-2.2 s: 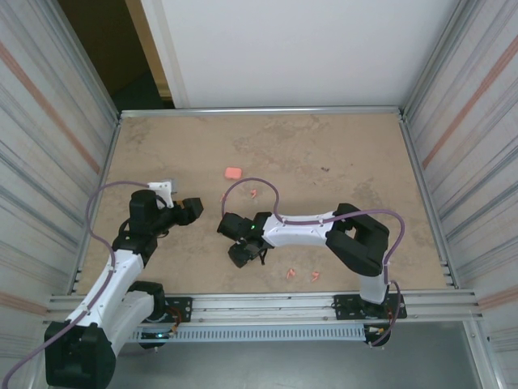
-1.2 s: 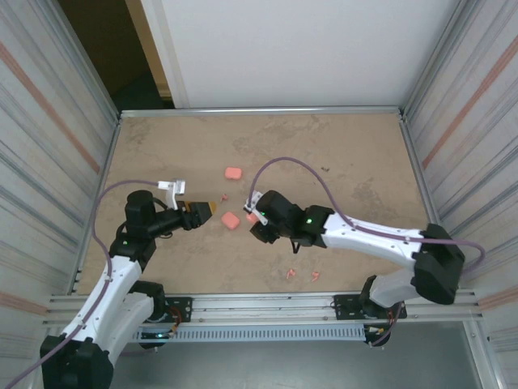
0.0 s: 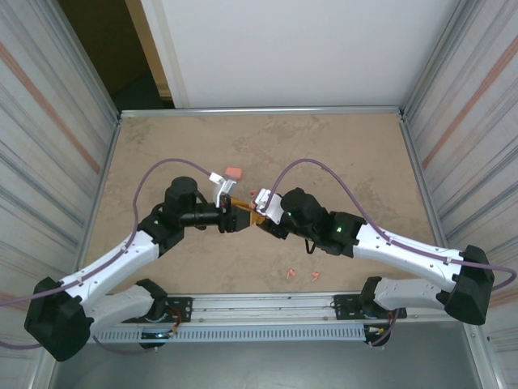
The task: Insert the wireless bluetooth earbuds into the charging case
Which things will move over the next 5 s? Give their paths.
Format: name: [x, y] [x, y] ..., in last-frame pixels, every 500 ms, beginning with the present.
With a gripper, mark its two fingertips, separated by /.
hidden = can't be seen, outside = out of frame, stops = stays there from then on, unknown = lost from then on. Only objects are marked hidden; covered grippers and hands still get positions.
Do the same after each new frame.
pink charging case: [256, 208] [256, 207] [257, 206] [252, 204] [247, 202] [243, 200] [242, 198] [240, 197] [235, 200] stops
robot's left gripper: [252, 209]/[258, 216] [257, 211]/[260, 214] [257, 210]/[259, 212] [250, 205]/[252, 209] [244, 202]/[245, 208] [242, 203]/[244, 209] [242, 203]/[244, 209] [240, 202]/[242, 207] [232, 207]/[235, 212] stops
robot's right gripper: [259, 216]/[267, 203] [258, 217]/[265, 204] [259, 221]/[272, 199] [276, 212]/[291, 192] [261, 206]/[268, 187] [251, 202]/[258, 185] [253, 193]/[259, 179] [263, 191]/[272, 178] [288, 217]/[300, 213] [290, 256]/[302, 254] [288, 266]/[299, 264]

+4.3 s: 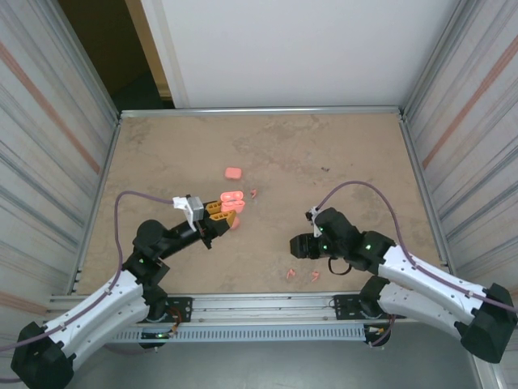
pink charging case: [232, 202] [232, 202] [233, 202] [234, 202] [236, 203] [237, 204] [244, 207] [249, 210] stops
pink earbud: [291, 273] [291, 273] hidden hidden hidden hidden hidden [261, 205] [251, 205] [247, 208] [245, 210]
robot's left gripper: [232, 207]/[235, 212] [232, 207]/[235, 212] [232, 207]/[235, 212] [233, 207]/[236, 212] [233, 207]/[236, 212] [237, 209]/[240, 214] [244, 212]/[247, 216] [248, 214]/[250, 219] stops
robot's right gripper: [291, 245]/[304, 243] [288, 265]/[300, 263] [287, 269]/[297, 267] [288, 271]/[295, 270] [288, 270]/[293, 269] [283, 245]/[287, 243] [279, 215]/[283, 212] [263, 198]/[267, 194] [255, 200]/[259, 196] [251, 204]/[254, 200] [247, 209]/[251, 205]

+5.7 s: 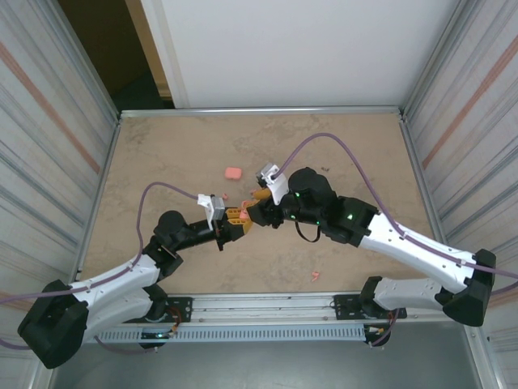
pink charging case: [251, 211] [248, 208] [241, 206] [242, 207] [242, 208] [243, 209] [243, 209] [243, 209] [243, 210] [245, 209] [247, 208]
pink earbud: [246, 211] [244, 208] [236, 207] [237, 208] [238, 209] [239, 209] stops
robot's left gripper: [250, 216]/[252, 222] [247, 211]/[249, 217] [240, 211]/[243, 216] [241, 212]/[244, 217] [242, 213]/[244, 218] [242, 213]/[244, 219] [242, 213]/[244, 219] [242, 214]/[244, 219] [242, 214]/[244, 219] [244, 214]/[247, 219] [246, 213]/[248, 218]
robot's right gripper: [246, 205]/[255, 196] [266, 197]/[276, 190] [305, 227]/[317, 227] [318, 258]/[328, 261] [311, 268]/[321, 270] [312, 269]/[321, 272] [311, 270]/[320, 273] [312, 271]/[319, 273] [309, 265]/[316, 266] [296, 237]/[302, 236] [279, 207]/[285, 204]

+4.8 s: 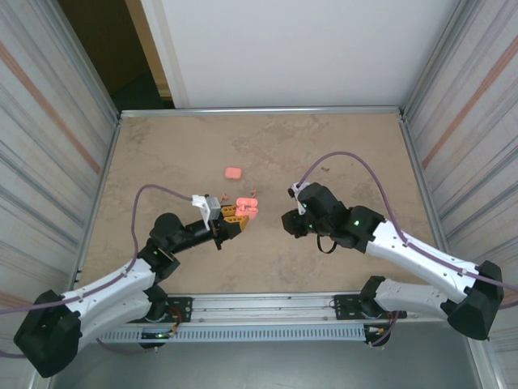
robot's right gripper: [285, 218]/[291, 216] [271, 198]/[276, 194] [259, 200]/[264, 196] [257, 200]/[262, 195] [256, 201]/[261, 196] [256, 201]/[261, 196] [255, 202]/[260, 197] [253, 205]/[259, 198] [253, 195]/[265, 185] [274, 194]/[293, 181] [277, 193]/[289, 182]

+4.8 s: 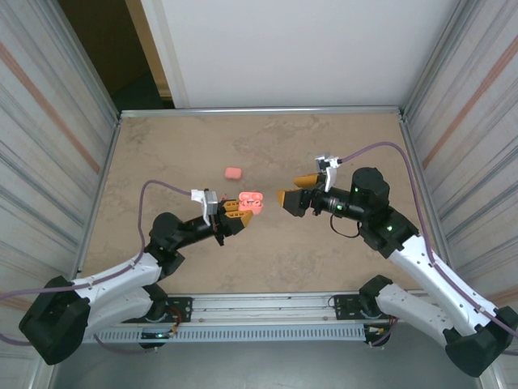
pink charging case: [251, 203] [251, 204] [251, 205] [252, 204] [253, 203] [253, 203] [254, 204] [250, 201] [228, 194] [206, 188] [201, 184]
robot's left gripper: [250, 208]/[251, 213] [251, 209]/[252, 215] [252, 210]/[253, 216] [252, 210]/[253, 215] [252, 209]/[254, 215] [253, 208]/[255, 213] [254, 208]/[256, 213] [251, 204]/[253, 209] [201, 186]/[205, 187] [193, 187]/[197, 186] [201, 186]/[204, 184]
robot's right gripper: [279, 192]/[294, 181] [269, 195]/[280, 184] [257, 204]/[266, 194] [252, 206]/[260, 194] [251, 207]/[258, 195] [252, 206]/[258, 194] [255, 207]/[261, 194] [262, 207]/[269, 193] [263, 205]/[275, 193] [257, 208]/[276, 201] [245, 218]/[267, 209]

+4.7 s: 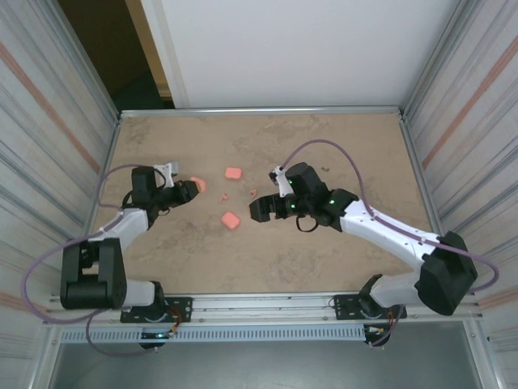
pink charging case: [197, 185] [204, 184] [208, 185] [211, 188] stops
pink charging case: [231, 220] [231, 220] hidden hidden hidden hidden hidden [238, 214] [242, 213] stops
robot's left gripper: [196, 188]/[200, 187] [203, 184]/[206, 183] [205, 188]/[209, 185] [201, 188]/[209, 184] [192, 181]/[202, 180] [184, 194]/[196, 192] [184, 198]/[196, 196] [194, 197]/[203, 195] [227, 206]/[232, 209] [239, 210]/[242, 213] [241, 209]/[242, 211]
robot's right gripper: [251, 210]/[273, 203] [238, 222]/[260, 212] [233, 227]/[253, 217] [231, 229]/[250, 217] [227, 228]/[243, 216] [227, 228]/[240, 217] [228, 226]/[237, 218] [240, 216]/[248, 206] [242, 218]/[250, 205] stops

